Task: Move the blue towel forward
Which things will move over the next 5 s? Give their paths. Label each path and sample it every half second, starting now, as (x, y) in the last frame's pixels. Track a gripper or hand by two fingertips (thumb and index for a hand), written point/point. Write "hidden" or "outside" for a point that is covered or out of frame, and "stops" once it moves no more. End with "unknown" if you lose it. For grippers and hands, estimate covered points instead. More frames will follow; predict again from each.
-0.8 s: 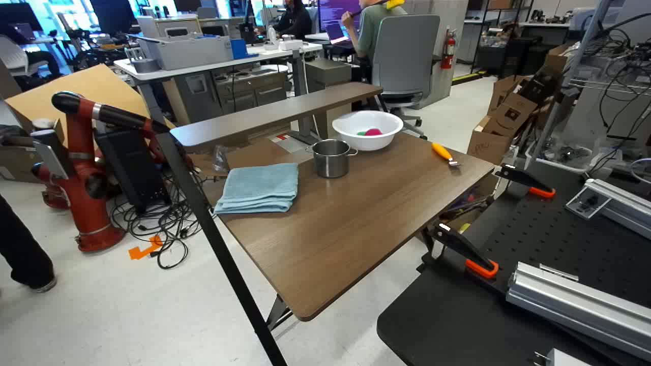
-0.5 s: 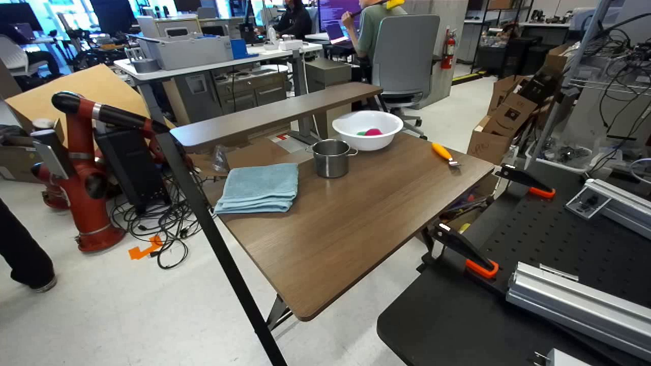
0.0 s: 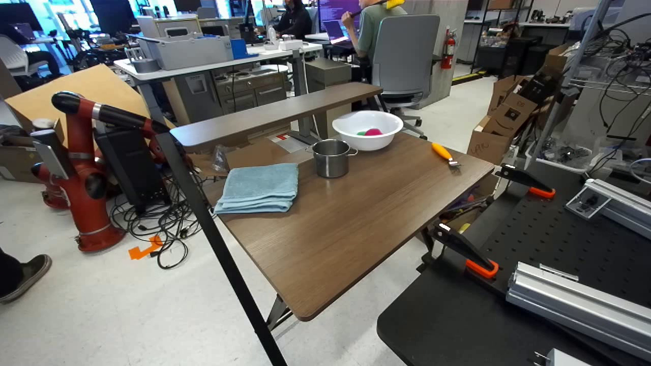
gripper: outside outside outside (365, 3)/outside (328, 69)/(283, 64) (328, 64)/(282, 58) (329, 72)/(285, 69) (318, 111)/(277, 113) (298, 133)/(259, 137) (282, 146)/(245, 149) (276, 170)/(239, 176)

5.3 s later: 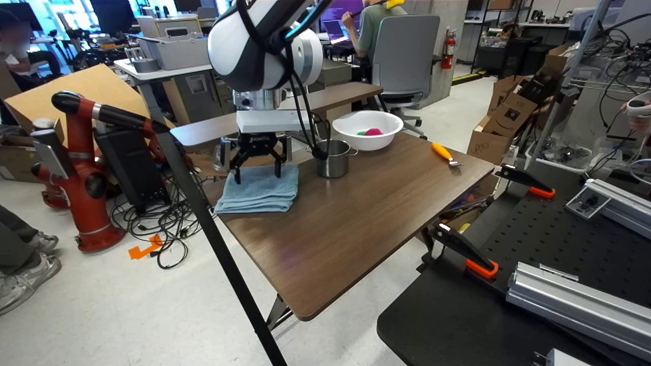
folded blue towel: (259, 189) (259, 191) (259, 197) (259, 205) (255, 214) (259, 219) (282, 223) (309, 226) (334, 234) stops
human hand: outside outside outside outside outside outside outside outside (8, 118)/(14, 121) (12, 165)/(12, 173) (35, 156)/(32, 165)
gripper: (277, 176)/(241, 183) (285, 185)/(251, 194) (285, 192)/(250, 206) (289, 206)/(257, 225) (283, 213)/(250, 236) (286, 216)/(254, 242) (308, 214)/(280, 240) (335, 219)/(312, 249) (357, 221)/(339, 255) (348, 202)/(327, 233) (320, 165)/(293, 195)

